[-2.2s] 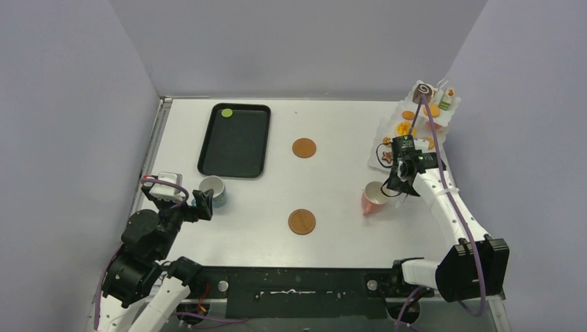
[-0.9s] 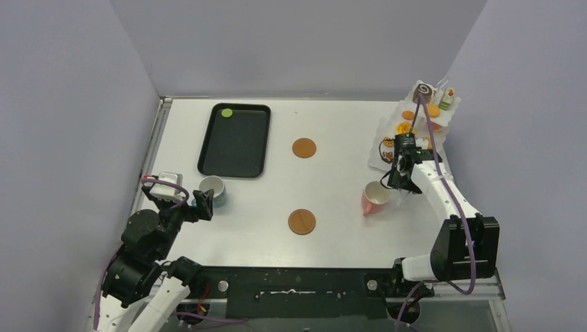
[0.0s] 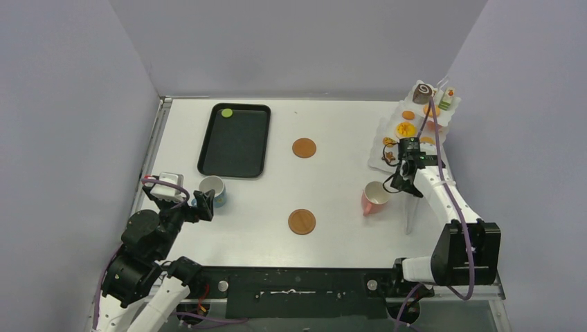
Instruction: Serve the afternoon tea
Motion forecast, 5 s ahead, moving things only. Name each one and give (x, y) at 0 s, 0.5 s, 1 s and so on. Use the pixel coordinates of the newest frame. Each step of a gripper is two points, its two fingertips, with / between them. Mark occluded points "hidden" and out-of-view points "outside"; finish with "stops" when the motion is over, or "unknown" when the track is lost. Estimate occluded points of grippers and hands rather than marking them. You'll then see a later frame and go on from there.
metal tongs: (412, 195) (412, 195) (412, 195) (409, 194) (407, 193) (406, 191) (406, 188) (404, 186) (402, 183) (404, 182) (405, 187)
robot's right gripper: (401, 190)/(414, 194) (398, 188)/(410, 192) (400, 191)/(409, 193) (402, 192)/(407, 193) (402, 192)/(404, 193) (403, 192)/(405, 192) (398, 185)/(400, 186) (397, 186)/(399, 187) (398, 176)/(400, 177) (397, 179)/(399, 180) (398, 184)/(399, 185)

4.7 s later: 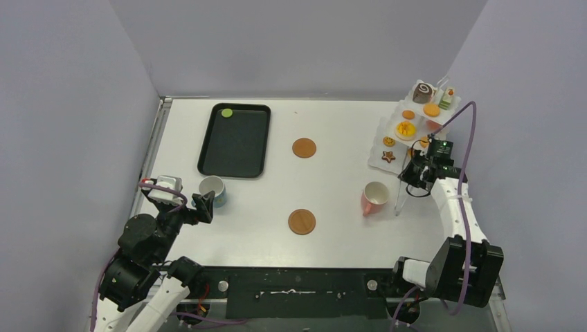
metal tongs: (405, 182) (406, 188) (406, 190) (407, 189) (409, 184) (406, 187) (401, 193) stops
round orange pastry: (416, 154) (412, 165) hidden hidden (415, 160) stops
robot's right gripper: (400, 177)/(402, 178) (397, 188)/(398, 189) (400, 185)/(402, 186) (406, 176)/(408, 177) (404, 179)/(406, 180) (398, 185)/(400, 186) (400, 185)/(408, 189) (401, 188)/(405, 191) (396, 188)/(405, 194) (395, 185)/(408, 193) (396, 182)/(411, 191)

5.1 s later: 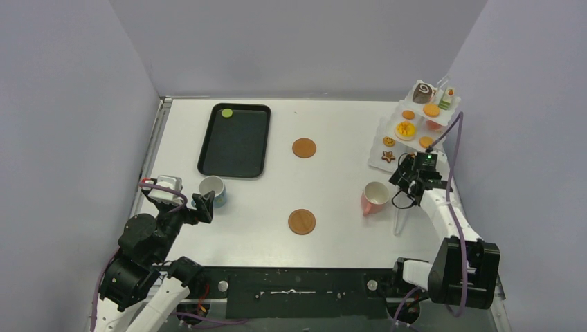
metal tongs: (404, 196) (404, 196) (405, 196) (405, 196) (405, 195) (405, 195) (405, 195) (407, 195) (410, 194) (413, 193) (417, 192)
robot's right gripper: (395, 180)/(413, 192) (397, 185)/(423, 201) (395, 192)/(420, 207) (395, 193)/(417, 207) (400, 193)/(415, 202) (397, 189)/(422, 203) (394, 194)/(415, 207) (399, 196)/(411, 204) (402, 193)/(415, 201) (406, 188)/(419, 195) (411, 183)/(424, 189)

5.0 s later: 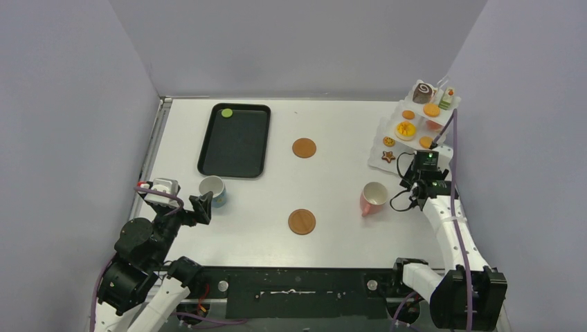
metal tongs: (417, 192) (412, 194) (408, 195) (409, 195) (410, 194) (408, 193) (407, 189) (404, 185) (383, 175) (340, 161) (327, 165)
robot's right gripper: (411, 183)/(424, 189) (405, 186)/(419, 193) (396, 195)/(416, 203) (399, 189)/(410, 194) (399, 188)/(406, 191) (401, 189)/(404, 190) (406, 183)/(408, 183) (404, 182)/(406, 183) (384, 175)/(386, 175) (333, 159)/(335, 159) (322, 167)/(324, 167)

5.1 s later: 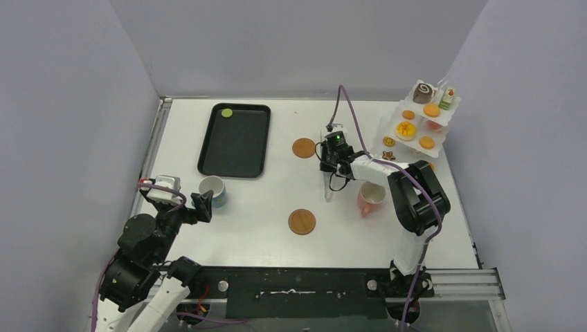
metal tongs: (327, 167) (328, 167) (330, 167) (330, 167) (331, 166) (325, 157) (312, 142) (292, 155) (283, 163) (276, 166) (271, 163)
robot's left gripper: (182, 185)/(211, 190) (182, 185)/(212, 190) (182, 185)/(212, 190) (182, 185)/(212, 190) (183, 185)/(212, 190) (183, 185)/(213, 190) (186, 184)/(215, 189) (194, 172)/(221, 171) (214, 150)/(239, 146) (220, 144)/(242, 139) (215, 153)/(238, 149)
robot's right gripper: (320, 165)/(323, 165) (321, 162)/(344, 163) (321, 169)/(345, 170) (322, 166)/(341, 168) (323, 165)/(339, 167) (330, 164)/(342, 165) (311, 150)/(323, 149) (285, 163)/(296, 158) (273, 169)/(283, 162) (265, 174)/(276, 166) (265, 170)/(276, 163)

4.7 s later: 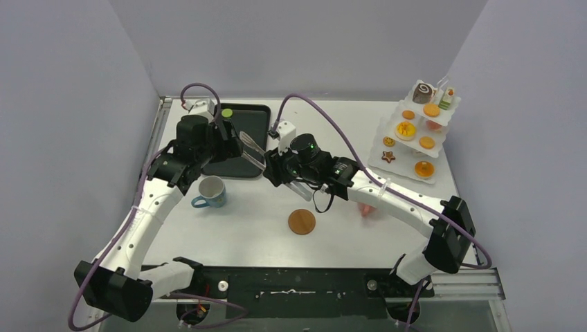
metal tongs: (274, 166) (267, 160) (258, 150) (255, 144) (266, 147) (273, 146) (276, 144) (280, 142) (278, 140) (280, 137) (282, 137)
black tray: (235, 140) (235, 140) (235, 140) (235, 140) (235, 140) (235, 140) (235, 140) (235, 140) (236, 140) (240, 139) (249, 139)
robot's left gripper: (220, 149)/(242, 144) (212, 155)/(235, 150) (193, 163)/(220, 158) (190, 181)/(219, 178) (189, 162)/(214, 157) (175, 147)/(193, 138) (179, 142)/(194, 135) (186, 149)/(199, 146) (197, 146)/(207, 144) (211, 147)/(212, 147) (220, 148)/(221, 149)
robot's right gripper: (265, 173)/(276, 165) (262, 168)/(273, 160) (254, 155)/(265, 147) (252, 146)/(263, 138) (258, 148)/(268, 142) (265, 141)/(276, 135) (273, 147)/(284, 141) (271, 147)/(282, 142) (268, 147)/(279, 142) (273, 142)/(284, 139) (277, 141)/(287, 138)

